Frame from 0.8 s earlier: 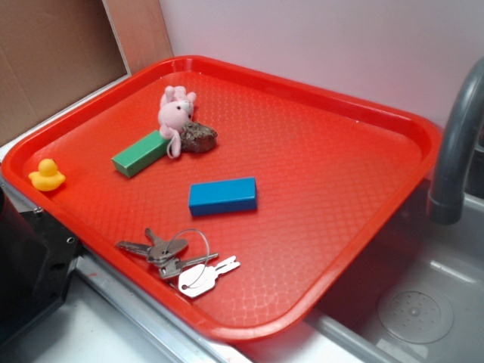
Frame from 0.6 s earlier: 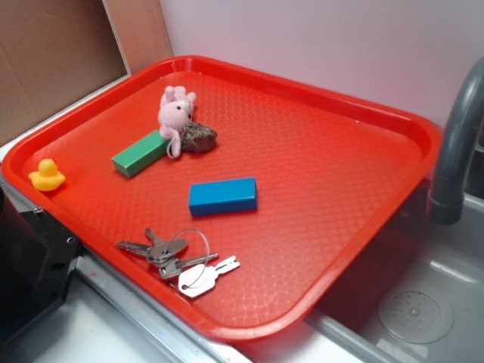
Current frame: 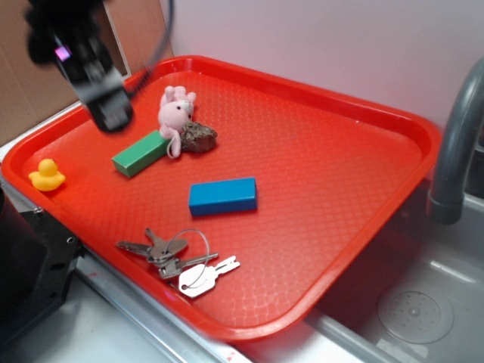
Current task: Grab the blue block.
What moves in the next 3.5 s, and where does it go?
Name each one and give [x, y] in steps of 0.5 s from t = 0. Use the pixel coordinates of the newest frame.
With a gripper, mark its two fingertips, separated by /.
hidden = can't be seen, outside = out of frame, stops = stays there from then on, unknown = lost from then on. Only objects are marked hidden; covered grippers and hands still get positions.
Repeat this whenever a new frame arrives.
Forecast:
blue block: [223, 197] [223, 197] [223, 197] [215, 197] [179, 181] [152, 134] [126, 87] [105, 50]
black robot gripper: [116, 127]/[108, 97] [184, 191]/[176, 154] [235, 228]/[227, 189] [248, 223]/[238, 189] [211, 201]/[204, 171] [188, 146]/[180, 121] [165, 91]/[156, 72] [146, 48]/[137, 33]

